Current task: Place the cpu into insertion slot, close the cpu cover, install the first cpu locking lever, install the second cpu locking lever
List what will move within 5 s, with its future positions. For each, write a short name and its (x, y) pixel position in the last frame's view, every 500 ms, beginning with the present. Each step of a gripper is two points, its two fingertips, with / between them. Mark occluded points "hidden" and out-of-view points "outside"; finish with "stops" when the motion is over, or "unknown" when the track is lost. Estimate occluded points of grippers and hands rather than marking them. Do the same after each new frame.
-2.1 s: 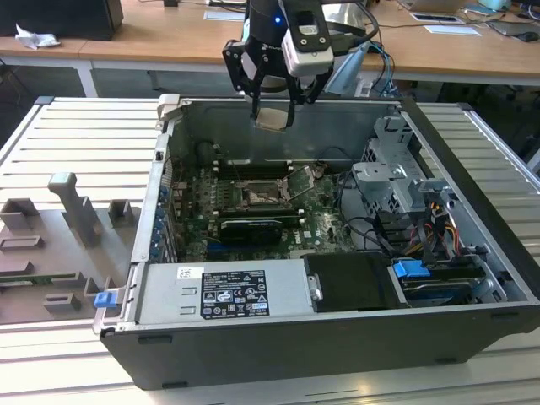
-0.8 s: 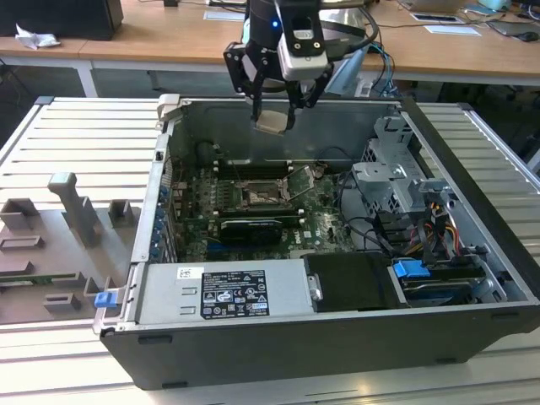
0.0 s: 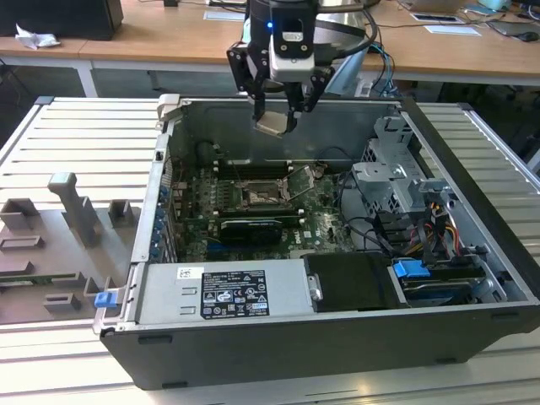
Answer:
gripper: (291, 143)/(263, 134) (291, 144)/(264, 134) (291, 145)/(264, 134) (291, 146)/(265, 135) (291, 148)/(266, 135) (291, 150)/(268, 136) (291, 151)/(268, 136) (291, 153)/(269, 138) (291, 155)/(270, 139) stops

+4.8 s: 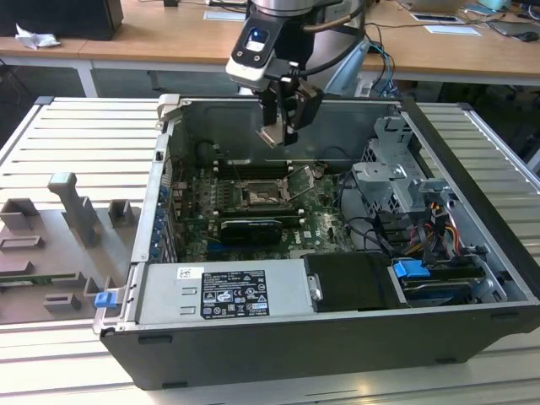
square silver cpu: (276, 133) (276, 134) (276, 135) (277, 138) (277, 139) (277, 141) (277, 143) (277, 144) stops
gripper: (290, 158)/(272, 140) (290, 158)/(273, 141) (289, 160)/(275, 142) (288, 163)/(276, 144) (288, 165)/(277, 145) (288, 166)/(277, 147) (288, 167)/(277, 148) (287, 168)/(277, 149) (287, 170)/(278, 151) stops

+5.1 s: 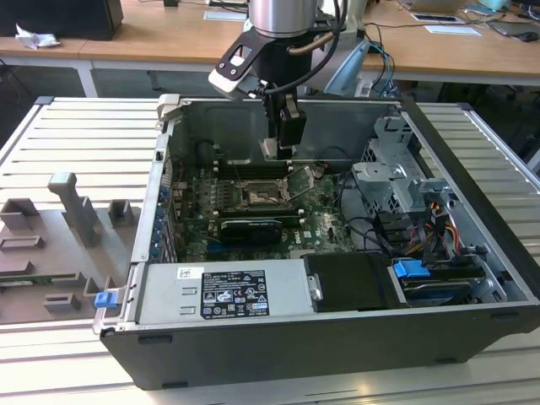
square silver cpu: (277, 149) (276, 152) (276, 156) (275, 160) (275, 163) (275, 164) (275, 166) (275, 167) (275, 168) stops
gripper: (286, 173)/(278, 153) (286, 174)/(277, 154) (285, 177)/(278, 157) (284, 182)/(278, 162) (282, 188)/(278, 168) (282, 189)/(278, 169) (282, 190)/(278, 170) (281, 192)/(278, 172) (280, 194)/(279, 174) stops

